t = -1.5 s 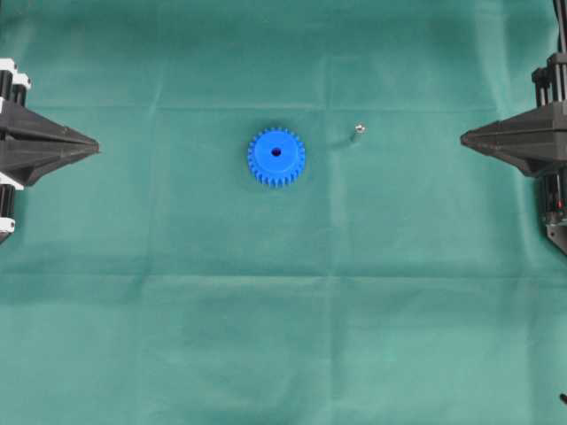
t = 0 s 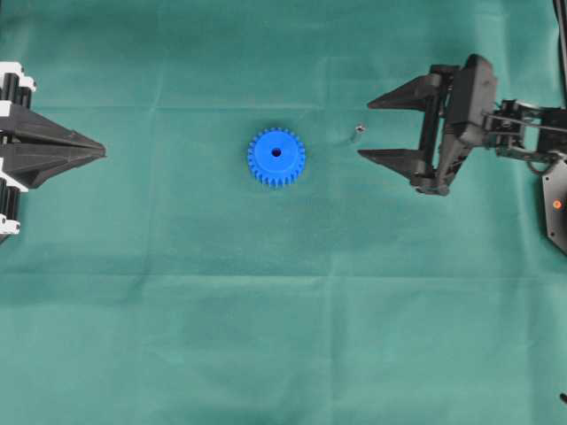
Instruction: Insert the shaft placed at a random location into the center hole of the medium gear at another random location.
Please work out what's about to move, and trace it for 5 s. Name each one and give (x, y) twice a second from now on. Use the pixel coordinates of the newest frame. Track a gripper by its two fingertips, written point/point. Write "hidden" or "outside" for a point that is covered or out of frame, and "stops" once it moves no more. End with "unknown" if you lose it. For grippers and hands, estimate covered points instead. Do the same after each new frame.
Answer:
small metal shaft: (358, 133) (358, 133) (358, 133) (357, 133) (360, 125) (364, 120) (339, 130) (294, 138) (277, 139) (277, 145) (278, 147)
robot's right gripper: (357, 153)/(366, 101) (349, 154)/(359, 106) (350, 141)/(355, 119) (352, 133)/(354, 126) (355, 123)/(356, 115) (359, 121)/(361, 112) (336, 129)/(338, 121) (280, 140)/(281, 132) (267, 139)/(268, 130) (269, 145)/(270, 137) (270, 148)/(271, 140)

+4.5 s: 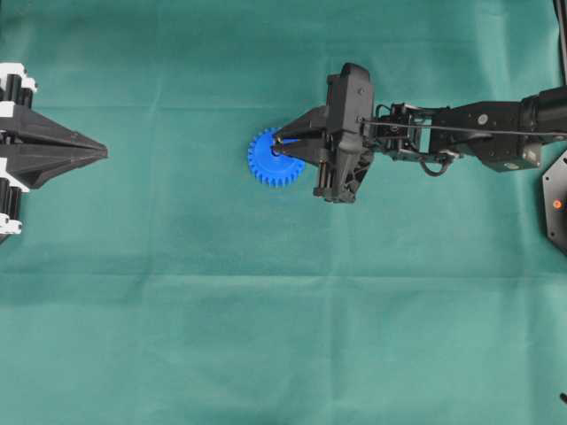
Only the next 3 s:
robot's right gripper: (269, 145)/(270, 137) (270, 148)/(271, 140) (267, 152)/(268, 144) (267, 152)/(268, 144) (264, 174)/(270, 124) (277, 164)/(283, 113) (312, 165)/(318, 113)

